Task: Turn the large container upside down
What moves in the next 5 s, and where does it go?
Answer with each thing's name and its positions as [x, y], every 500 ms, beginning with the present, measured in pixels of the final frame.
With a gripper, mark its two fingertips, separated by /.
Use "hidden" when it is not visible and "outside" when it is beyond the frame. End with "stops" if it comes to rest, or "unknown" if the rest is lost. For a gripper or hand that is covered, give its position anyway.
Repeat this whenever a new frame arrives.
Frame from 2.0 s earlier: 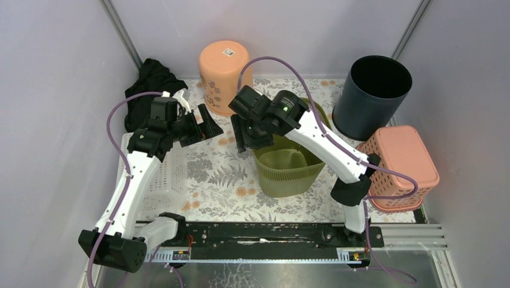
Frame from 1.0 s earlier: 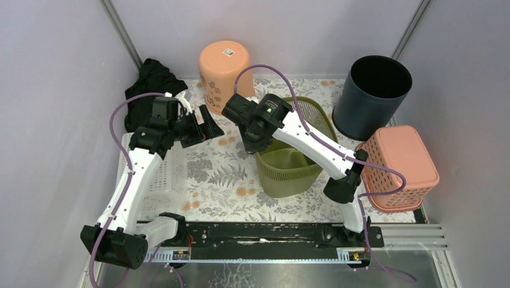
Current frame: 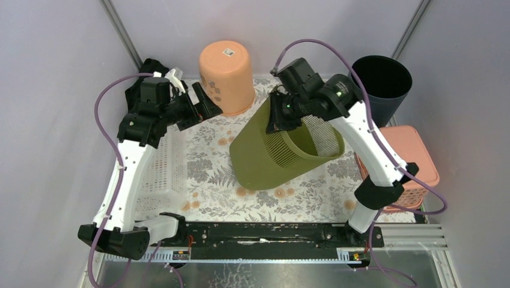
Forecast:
green slotted basket: [284, 141] [273, 136] [273, 132] [266, 138] [260, 144] [260, 150] [263, 157] [264, 157] [258, 146] [246, 126] [213, 123]
robot's left gripper: [202, 119]/[222, 111] [204, 113]/[223, 103] [203, 109]/[223, 100] [209, 121]/[227, 112] [212, 117]/[230, 109] [214, 118]/[232, 109] [210, 122]/[227, 116] [209, 127]/[225, 122] [208, 112]/[224, 106] [192, 93]/[211, 83] [153, 89]/[169, 72]
robot's right gripper: [268, 131]/[269, 131] [270, 122]/[271, 122] [283, 116]/[284, 117] [278, 118]/[279, 119] [277, 122]/[277, 122] [282, 130]/[282, 131] [287, 142]/[287, 142] [288, 142]/[288, 143] [287, 130]/[286, 130] [276, 106]/[276, 107] [242, 104]/[241, 104]

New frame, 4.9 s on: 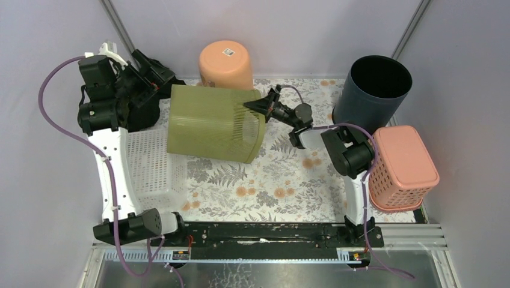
green slotted basket: [216, 123] [195, 118] [190, 118] [191, 119] [205, 122] [220, 124] [228, 127] [230, 128] [231, 123] [242, 106] [251, 93]
robot's left gripper: [155, 88]/[172, 72] [144, 100]/[157, 82] [141, 96]/[154, 78] [150, 92]/[162, 75] [184, 90]/[198, 78] [197, 94]/[212, 84] [192, 106]/[210, 97] [167, 104]/[189, 94] [159, 109]/[182, 98] [160, 114]/[182, 103] [165, 120]/[186, 110]
robot's right gripper: [245, 103]/[244, 104] [225, 101]/[224, 101] [215, 103]/[215, 104] [222, 113]/[218, 122] [246, 125]/[243, 137] [257, 142]/[257, 154] [270, 151]/[277, 160] [250, 181]/[265, 175] [214, 213]/[227, 197] [231, 168]/[246, 160] [244, 154]/[259, 148]

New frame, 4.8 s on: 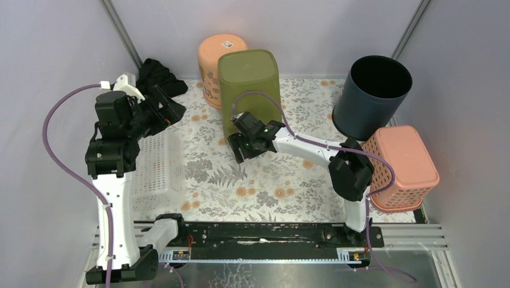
green slotted basket: [249, 95] [253, 90] [256, 86] [258, 83] [258, 80] stops
orange round bin: [225, 72] [218, 72] [212, 73] [208, 73] [206, 73] stops
dark blue cylindrical bin: [371, 97] [371, 97] [371, 97] [371, 97] [371, 97] [371, 97] [371, 97] [371, 97] [371, 97] [369, 100] [364, 111]
pink lattice basket: [398, 168] [398, 168] [398, 168] [398, 168] [398, 168] [398, 168] [398, 168] [398, 168] [398, 168] [398, 170] [402, 180]
robot's left gripper: [163, 118]/[185, 107] [169, 125]/[190, 115] [175, 131]/[195, 121] [176, 134]/[196, 124] [179, 136]/[198, 127] [184, 135]/[202, 126] [209, 150]/[229, 146] [224, 157]/[245, 155] stops
robot's right gripper: [238, 159]/[253, 153] [253, 157]/[269, 153] [269, 151]/[285, 151] [271, 130]/[287, 132] [274, 122]/[289, 124] [304, 84]/[325, 86] [341, 76]/[362, 81] [339, 82]/[359, 86] [341, 84]/[357, 88] [339, 94]/[350, 97] [338, 98]/[339, 98]

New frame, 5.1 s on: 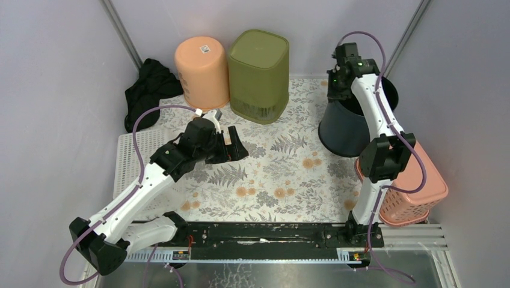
dark blue cylindrical bin: [358, 113] [326, 134] [306, 145] [290, 153] [288, 153] [288, 153] [287, 152] stops
robot's left gripper: [228, 156]/[249, 154] [228, 154]/[249, 152] [225, 151]/[247, 149] [219, 149]/[242, 146] [219, 141]/[242, 139] [250, 137]/[273, 140] [271, 144]/[297, 150] [281, 148]/[307, 157] [280, 146]/[307, 154] [266, 143]/[294, 150] [256, 138]/[284, 144]
robot's right gripper: [330, 100]/[331, 101] [301, 124]/[302, 123] [277, 150]/[278, 149] [254, 168]/[264, 162] [260, 154]/[278, 146] [298, 130]/[321, 128] [333, 132]/[349, 134] [331, 141]/[338, 143] [310, 147]/[314, 148] [286, 152]/[292, 153] [300, 150]/[313, 153]

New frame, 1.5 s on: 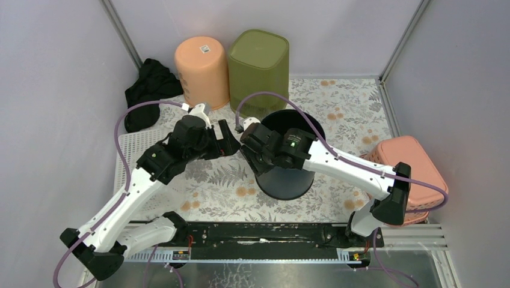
robot's left gripper: [219, 149]/[241, 146] [220, 141]/[242, 138] [251, 138]/[275, 141] [272, 144]/[298, 150] [281, 148]/[307, 157] [280, 146]/[307, 154] [266, 142]/[293, 150] [256, 138]/[284, 144] [262, 142]/[288, 149] [265, 141]/[290, 147] [269, 141]/[287, 145]
robot's right gripper: [254, 169]/[264, 162] [261, 153]/[280, 145] [301, 130]/[323, 128] [333, 132]/[348, 134] [330, 142]/[336, 144] [309, 147]/[313, 148] [287, 152]/[293, 152] [301, 150]/[314, 153] [309, 152]/[323, 154] [312, 156]/[325, 158] [313, 156]/[325, 159]

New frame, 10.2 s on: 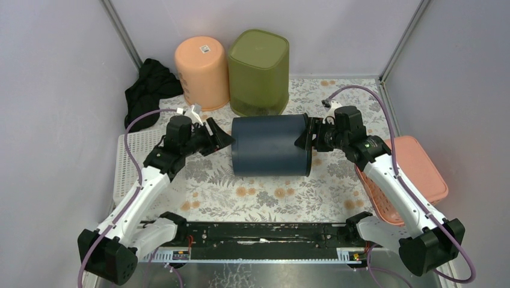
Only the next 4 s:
robot's left gripper: [226, 145]/[237, 140] [238, 148]/[250, 145] [231, 140]/[244, 137] [233, 143]/[245, 140] [233, 144]/[247, 141] [212, 133]/[231, 129] [222, 136]/[230, 134] [229, 135]/[230, 135] [220, 131]/[225, 130]
robot's right gripper: [296, 142]/[310, 143] [294, 142]/[307, 143] [294, 141]/[306, 142] [293, 140]/[302, 141] stops

